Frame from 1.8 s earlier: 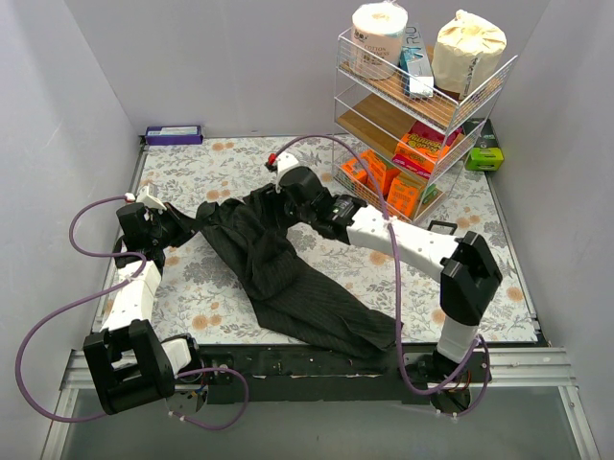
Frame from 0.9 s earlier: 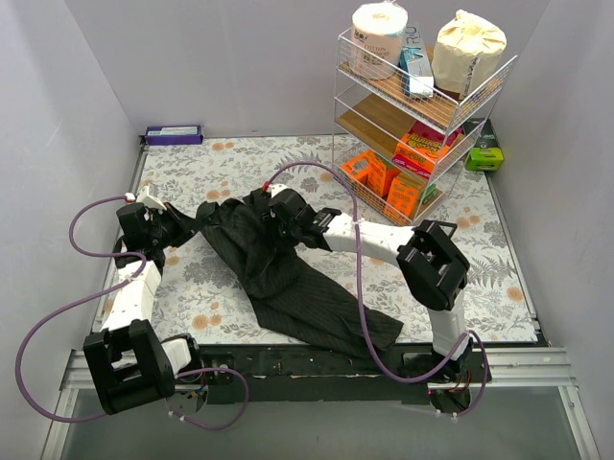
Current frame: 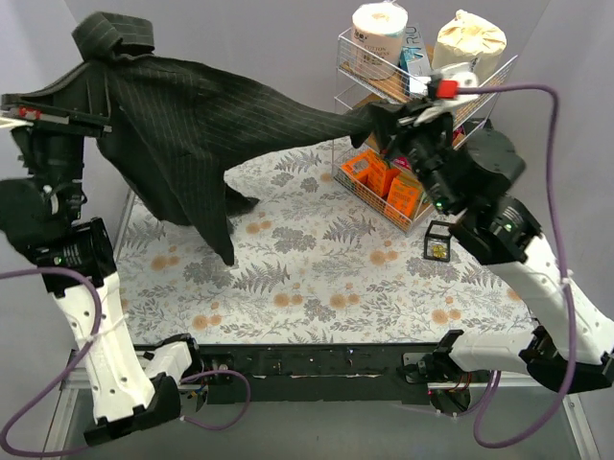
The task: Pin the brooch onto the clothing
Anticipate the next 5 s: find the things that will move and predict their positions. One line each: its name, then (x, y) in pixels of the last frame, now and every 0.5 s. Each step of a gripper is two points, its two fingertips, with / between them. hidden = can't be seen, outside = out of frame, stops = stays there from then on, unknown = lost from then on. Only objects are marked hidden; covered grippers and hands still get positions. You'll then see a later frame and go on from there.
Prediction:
dark pinstriped shirt: (187, 134) (210, 170) (225, 237) (238, 259) (238, 259) (238, 259) (238, 259) (238, 259) (238, 259) (259, 266) (277, 268)
left gripper: (111, 121)/(111, 128) (112, 175)/(112, 183) (177, 146)/(173, 151) (216, 182)/(209, 188) (219, 192)/(212, 198) (221, 198)/(214, 204) (220, 198)/(214, 204) (220, 197)/(213, 204) (220, 197)/(213, 204) (220, 197)/(212, 205) (221, 198)/(206, 210)
right gripper: (372, 117)/(376, 126) (417, 159)/(421, 168) (368, 183)/(374, 192) (331, 220)/(347, 228) (293, 266)/(309, 275) (266, 304)/(282, 315) (264, 321)/(278, 336) (258, 331)/(273, 343) (273, 328)/(279, 333) (358, 284)/(363, 288) (365, 273)/(375, 282)

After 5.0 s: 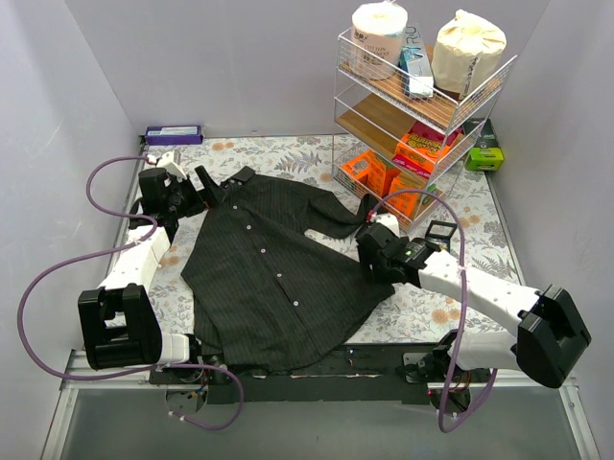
dark pinstriped shirt: (277, 268) (277, 268) (277, 268) (277, 268) (278, 268) (284, 268) (285, 268) (286, 267) (293, 258) (295, 255) (296, 253)
left gripper: (222, 197)/(206, 210) (209, 216)/(193, 228) (206, 231)/(188, 244) (207, 244)/(189, 257) (213, 247)/(207, 252) (237, 241)/(233, 245) (245, 236)/(241, 241) (246, 236)/(241, 243) (249, 239)/(233, 249) (242, 251)/(222, 272) (231, 265)/(209, 300)
right gripper: (366, 273)/(376, 282) (273, 298)/(286, 313) (231, 317)/(250, 334) (233, 318)/(252, 335) (233, 318)/(252, 335) (233, 316)/(251, 332) (236, 316)/(251, 329) (260, 311)/(266, 316) (315, 281)/(319, 288) (332, 271)/(335, 277) (336, 267)/(339, 272)

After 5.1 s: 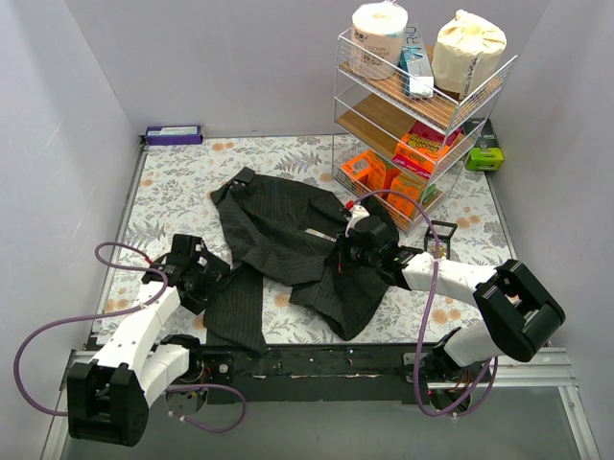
dark pinstriped shirt: (296, 253) (297, 253) (295, 250) (283, 256) (266, 267) (265, 268) (264, 267) (258, 251) (255, 247) stops
left gripper: (228, 269)/(205, 307) (230, 280)/(217, 307) (211, 255)/(207, 261) (170, 215)/(154, 237) (124, 187)/(87, 235) (197, 203)/(182, 217) (224, 205)/(214, 214) (227, 182)/(217, 190) (232, 174)/(221, 182) (232, 177)/(220, 185) (226, 181)/(214, 190)
right gripper: (338, 265)/(341, 271) (338, 265)/(342, 271) (335, 273)/(338, 279) (308, 288)/(315, 297) (267, 306)/(281, 319) (283, 282)/(299, 290) (309, 282)/(323, 290) (300, 275)/(316, 282) (292, 272)/(307, 280) (262, 297)/(278, 308) (232, 323)/(250, 335)

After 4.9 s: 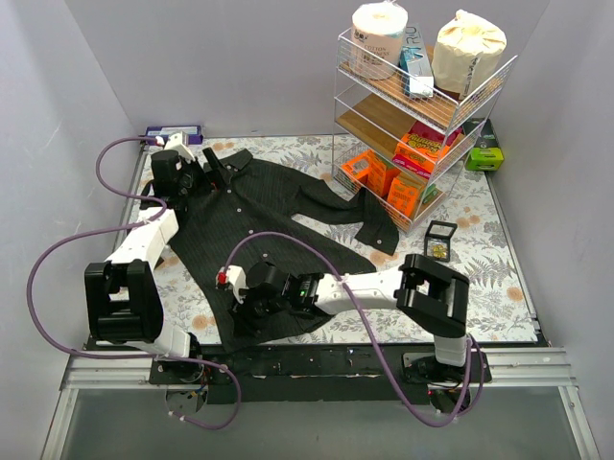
dark pinstriped shirt: (255, 246) (254, 247) (253, 248) (253, 248) (253, 249) (255, 259) stops
left gripper: (226, 181)/(214, 190) (224, 179)/(211, 188) (222, 177)/(208, 187) (218, 179)/(203, 188) (222, 181)/(207, 190) (222, 183)/(208, 192) (221, 192)/(208, 200) (210, 199)/(196, 207) (200, 204)/(187, 212) (197, 205)/(185, 213) (220, 194)/(206, 202)
right gripper: (234, 323)/(251, 334) (222, 324)/(239, 336) (210, 326)/(227, 337) (246, 285)/(262, 294) (267, 284)/(283, 293) (257, 304)/(272, 314) (266, 275)/(282, 284) (297, 214)/(312, 221) (305, 211)/(313, 216) (315, 208)/(322, 213) (322, 207)/(337, 215)

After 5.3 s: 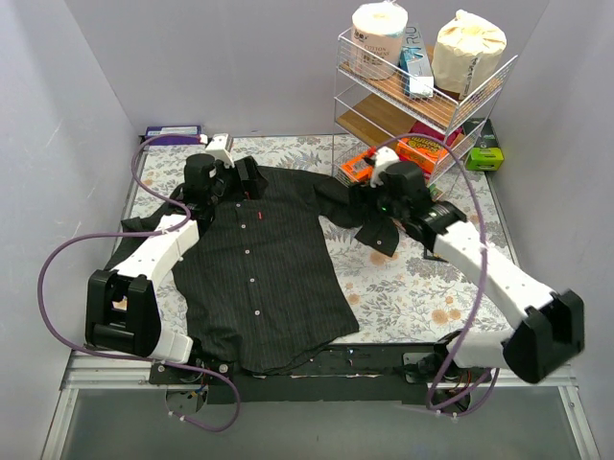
left gripper: (262, 190)/(247, 197) (258, 189)/(244, 196) (258, 189)/(243, 195) (257, 189)/(243, 195) (257, 189)/(243, 195) (257, 189)/(243, 195) (257, 189)/(243, 196) (260, 191)/(246, 198) (271, 200)/(260, 206) (291, 216)/(281, 221) (302, 226)/(292, 229)
right gripper: (350, 208)/(366, 218) (432, 246)/(448, 254) (431, 249)/(447, 256) (430, 251)/(445, 258) (430, 252)/(443, 258) (431, 252)/(440, 256) (432, 251)/(438, 255) (425, 252)/(431, 255) (393, 255)/(399, 258) (349, 263)/(355, 266) (334, 262)/(340, 266)

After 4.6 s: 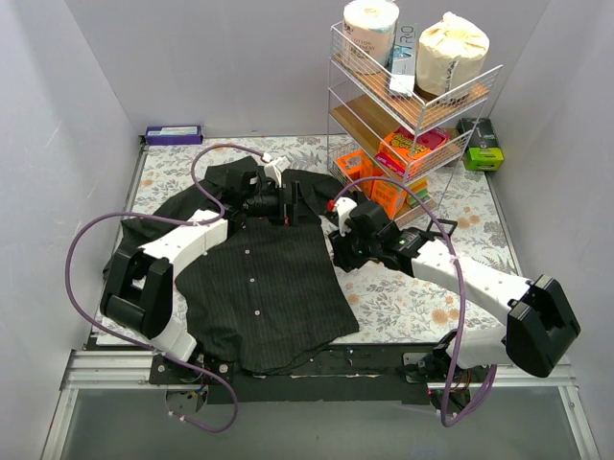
left gripper: (296, 220)/(287, 224) (304, 227)/(293, 231) (312, 234)/(300, 237) (314, 235)/(302, 238) (314, 234)/(302, 237) (308, 228)/(298, 232) (300, 219)/(292, 224) (297, 218)/(290, 222) (294, 216)/(285, 222) (282, 213)/(272, 221) (306, 234)/(301, 241)
right gripper: (338, 264)/(343, 268) (333, 261)/(339, 265) (329, 258)/(335, 262) (327, 257)/(333, 262) (326, 257)/(332, 262) (312, 253)/(318, 257) (294, 250)/(300, 255) (284, 253)/(290, 257) (296, 249)/(302, 254) (339, 241)/(344, 246) (328, 245)/(331, 250)

